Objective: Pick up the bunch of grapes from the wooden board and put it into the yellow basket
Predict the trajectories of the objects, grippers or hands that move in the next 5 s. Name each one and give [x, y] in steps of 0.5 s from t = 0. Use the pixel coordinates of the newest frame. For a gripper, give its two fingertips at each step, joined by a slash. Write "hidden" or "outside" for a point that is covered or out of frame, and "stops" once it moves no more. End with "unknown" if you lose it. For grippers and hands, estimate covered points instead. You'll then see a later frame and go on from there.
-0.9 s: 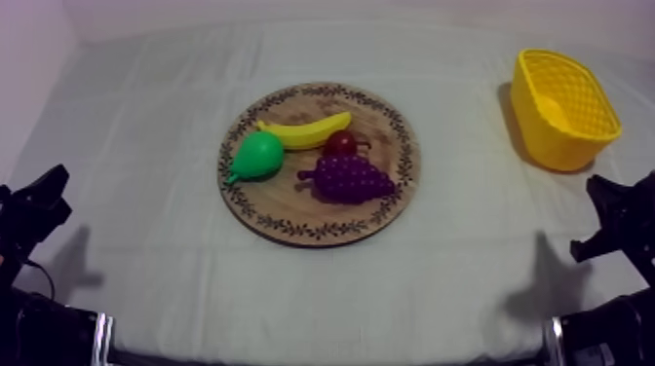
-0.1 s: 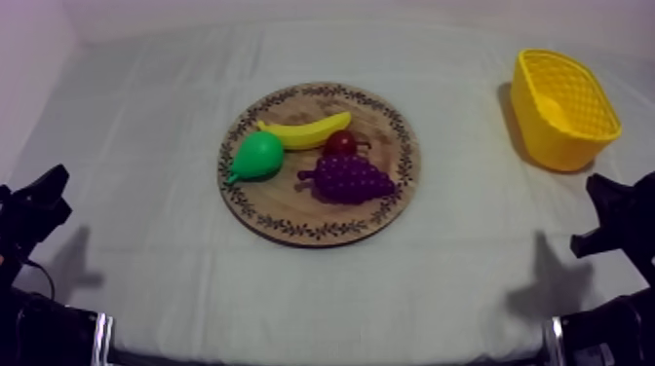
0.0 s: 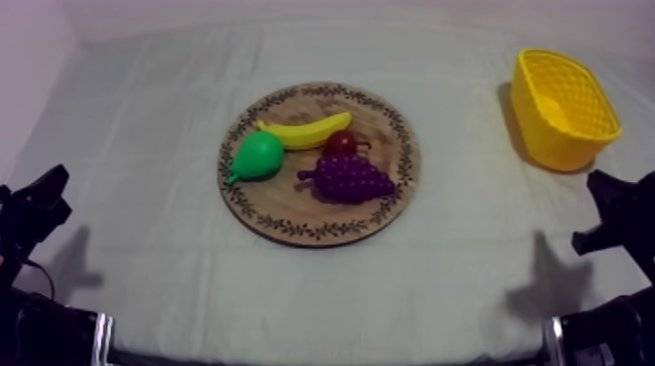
robot's right gripper: [597, 182]/[598, 181] [611, 121]/[611, 120] [571, 36]/[571, 36] [491, 5]/[491, 5] [408, 40]/[408, 40] [376, 81]/[376, 81] [372, 128]/[380, 76] [366, 179]/[373, 111] [356, 200]/[365, 138] [346, 198]/[358, 142] [345, 200]/[358, 146]

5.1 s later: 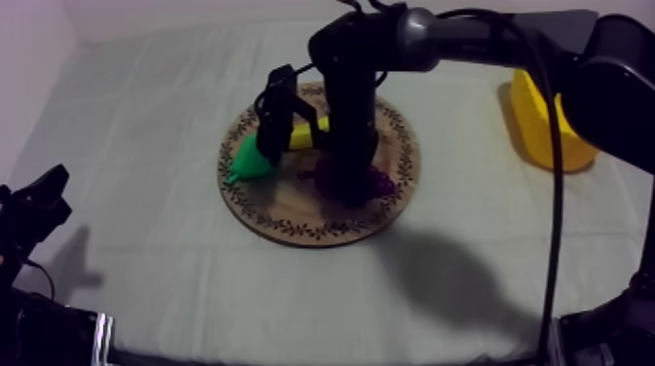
purple grape bunch: [349, 179] [352, 162] [376, 76] [446, 25] [511, 20] [554, 51] [577, 79] [560, 101] [549, 117] stops
robot's right gripper: [346, 198]/[357, 149] [354, 176]/[362, 136] [379, 95]/[397, 58] [439, 32]/[470, 7] [510, 1]/outside [565, 39]/[600, 38] [564, 84]/[597, 83] [550, 89]/[586, 89] [561, 73]/[604, 72] [585, 74]/[622, 70] [590, 108]/[626, 100]

